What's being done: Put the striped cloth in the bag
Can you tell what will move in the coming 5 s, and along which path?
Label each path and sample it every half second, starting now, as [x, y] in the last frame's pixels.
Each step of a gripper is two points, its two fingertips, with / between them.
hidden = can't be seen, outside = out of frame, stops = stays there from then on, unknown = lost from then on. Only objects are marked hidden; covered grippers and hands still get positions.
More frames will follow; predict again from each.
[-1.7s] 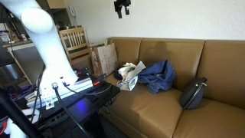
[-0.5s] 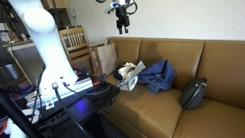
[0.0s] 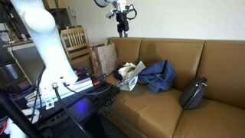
white striped cloth: [131, 77] [131, 77] [131, 77] [131, 77] [131, 78] [131, 78] [131, 78] [131, 78] [132, 75] [134, 62] [132, 55]
gripper: [126, 37]/[122, 38] [132, 49]/[128, 47] [134, 54]/[130, 52] [136, 59]/[132, 57] [142, 66]/[139, 63] [142, 66]/[139, 64] [140, 68]/[139, 67] [141, 67]/[141, 67] [142, 58]/[142, 58] [138, 40]/[138, 40] [132, 32]/[132, 32]

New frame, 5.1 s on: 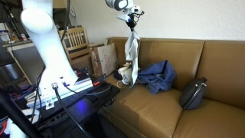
white striped cloth: [132, 54] [124, 36] [117, 22] [116, 22] [102, 14] [100, 14] [99, 15] [95, 15] [89, 15] stops
gripper: [132, 31]/[132, 31] [122, 5]/[122, 5] outside outside outside outside outside outside outside outside outside

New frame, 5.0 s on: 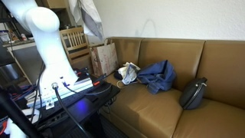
white striped cloth: [88, 16] [81, 17] [80, 18] [89, 28] [91, 32] [81, 22] [79, 16] [91, 19] [99, 24] [100, 29] [101, 34]
gripper: outside outside outside outside [83, 2]/[83, 2] outside outside outside outside [94, 12]/[94, 12] [98, 13]/[98, 13]

